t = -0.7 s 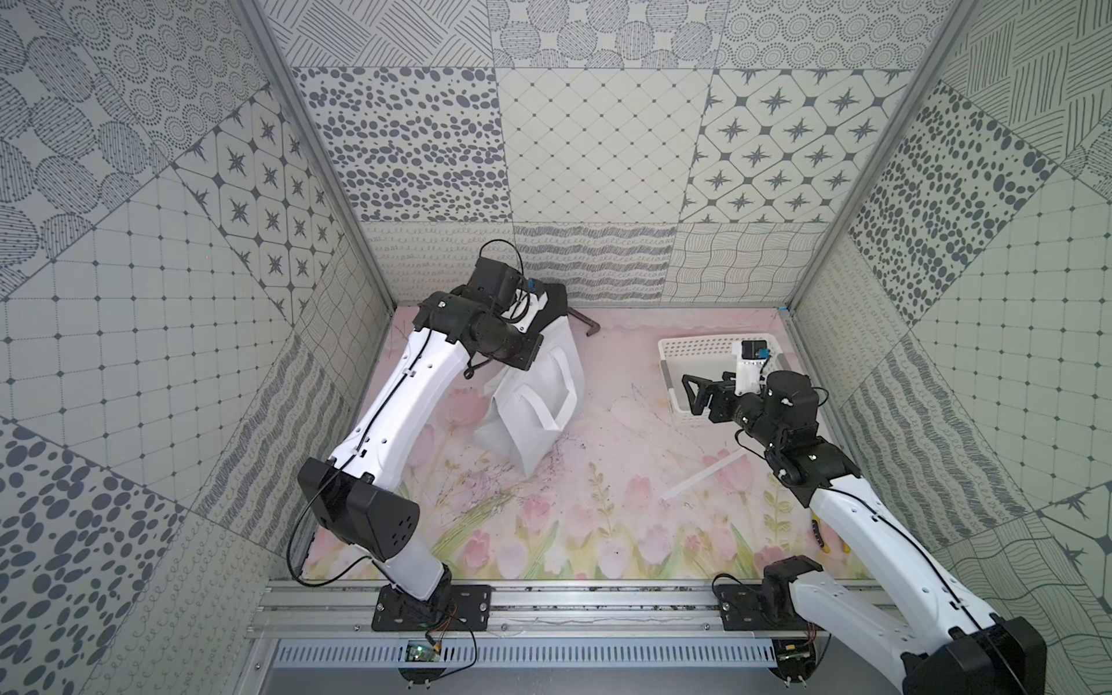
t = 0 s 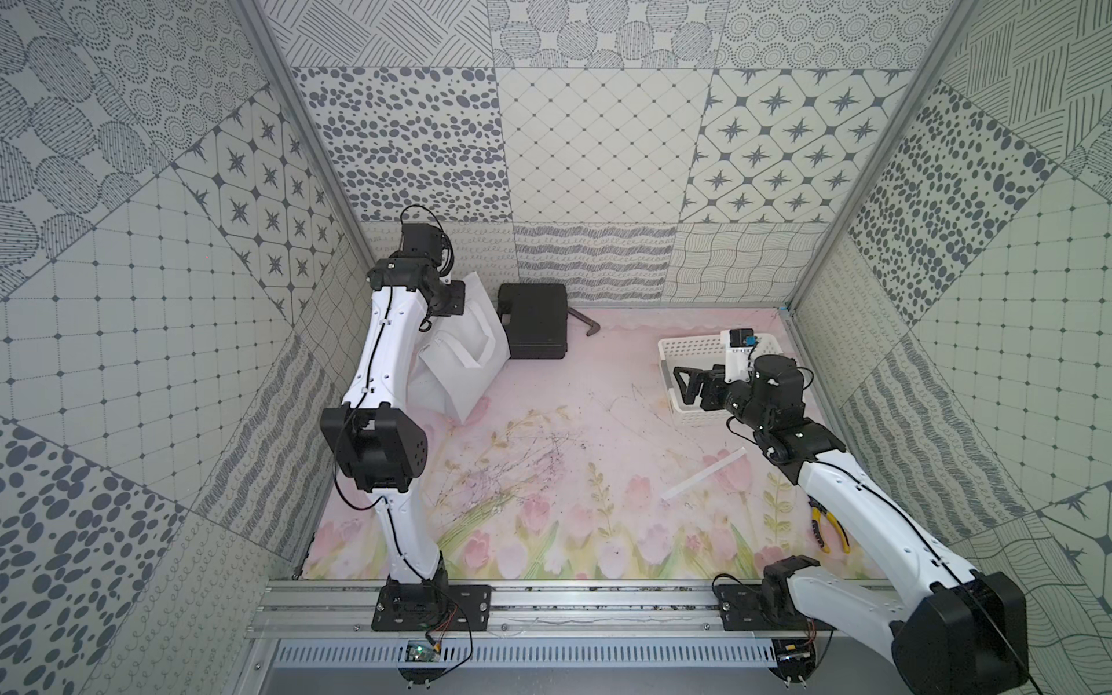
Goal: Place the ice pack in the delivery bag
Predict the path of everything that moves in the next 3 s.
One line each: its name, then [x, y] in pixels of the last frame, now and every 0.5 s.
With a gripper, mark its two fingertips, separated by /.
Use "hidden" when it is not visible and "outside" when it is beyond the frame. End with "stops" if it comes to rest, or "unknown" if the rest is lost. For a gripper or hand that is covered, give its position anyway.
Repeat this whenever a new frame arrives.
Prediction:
white delivery bag: [459, 353] [447, 351] [434, 360] [446, 360] [429, 350] stops
left gripper: [466, 292]/[464, 304] [447, 290]/[445, 302] [450, 295]/[448, 313] [489, 328]/[489, 350] [490, 408]/[492, 432] [493, 418]/[494, 445] [499, 417]/[499, 445]
right gripper: [674, 368]/[685, 403] [671, 365]/[681, 400] [669, 365]/[679, 398] [695, 358]/[694, 390] [703, 384]/[701, 410] stops

